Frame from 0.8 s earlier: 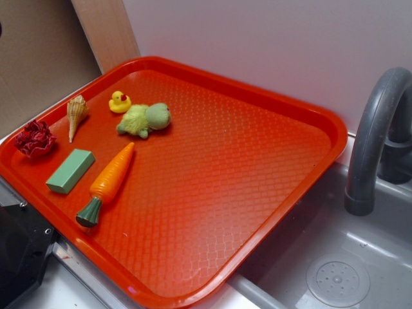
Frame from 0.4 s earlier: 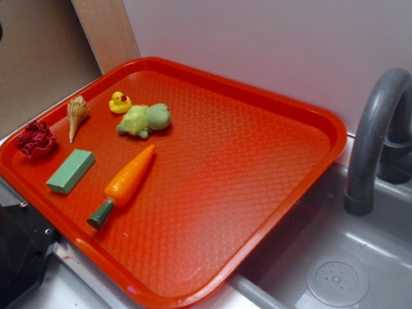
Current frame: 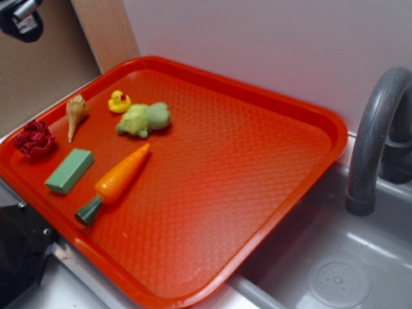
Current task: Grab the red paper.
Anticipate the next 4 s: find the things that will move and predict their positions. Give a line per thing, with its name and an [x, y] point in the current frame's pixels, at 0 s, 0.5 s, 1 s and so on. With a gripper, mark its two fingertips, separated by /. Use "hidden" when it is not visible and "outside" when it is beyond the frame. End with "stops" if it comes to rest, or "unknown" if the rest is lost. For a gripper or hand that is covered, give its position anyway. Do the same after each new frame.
crumpled red paper: [34, 139] [35, 140] [35, 140] [35, 140] [34, 139] [33, 138] [37, 131] [59, 102] [77, 80]
robot's right gripper: outside/[29, 34] [41, 39]/[75, 55] [34, 69]/[65, 90] [30, 91]/[58, 116] [27, 109]/[52, 135] [23, 125]/[40, 144] [28, 128]/[39, 139] [47, 94]/[57, 103] [75, 41]/[86, 46]

